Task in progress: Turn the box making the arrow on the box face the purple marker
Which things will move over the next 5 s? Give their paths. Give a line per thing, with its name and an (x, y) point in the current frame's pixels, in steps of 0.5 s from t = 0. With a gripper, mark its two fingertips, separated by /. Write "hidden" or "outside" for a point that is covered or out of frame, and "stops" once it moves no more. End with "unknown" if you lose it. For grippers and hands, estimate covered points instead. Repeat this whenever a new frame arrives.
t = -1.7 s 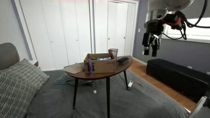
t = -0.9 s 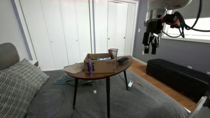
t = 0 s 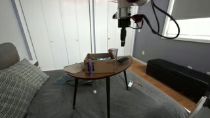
gripper: (124, 44)/(123, 46) (123, 44)/(122, 47) (120, 44)/(119, 46) (111, 44)/(110, 46) (103, 46)/(103, 49) (99, 50)/(98, 53) (97, 54)/(97, 56) (97, 56)/(97, 57) (97, 57)/(97, 58) (97, 58)/(97, 58) (99, 55)/(99, 55)

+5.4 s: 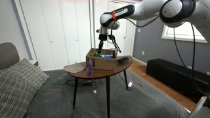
open cardboard box: (101, 59) (100, 53) (98, 46) (96, 40) (95, 35) (96, 38) (97, 43) (98, 47) (96, 50) (92, 54) (94, 56)
gripper: (100, 53)/(100, 53) (100, 52)/(100, 52) (100, 49)/(100, 49) (100, 38)/(100, 38) (102, 34)/(101, 33) (103, 36)/(103, 36) (105, 40)/(104, 40) (106, 46)/(105, 45) (107, 49)/(106, 49) (105, 51)/(104, 51) (107, 54)/(106, 53)

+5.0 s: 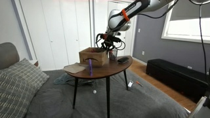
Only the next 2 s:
open cardboard box: (94, 56) (97, 59) (98, 61) stops
gripper: (107, 54)/(106, 53) (110, 56)/(109, 55) (111, 55)/(108, 54) (111, 45)/(102, 43) (117, 38)/(108, 37)

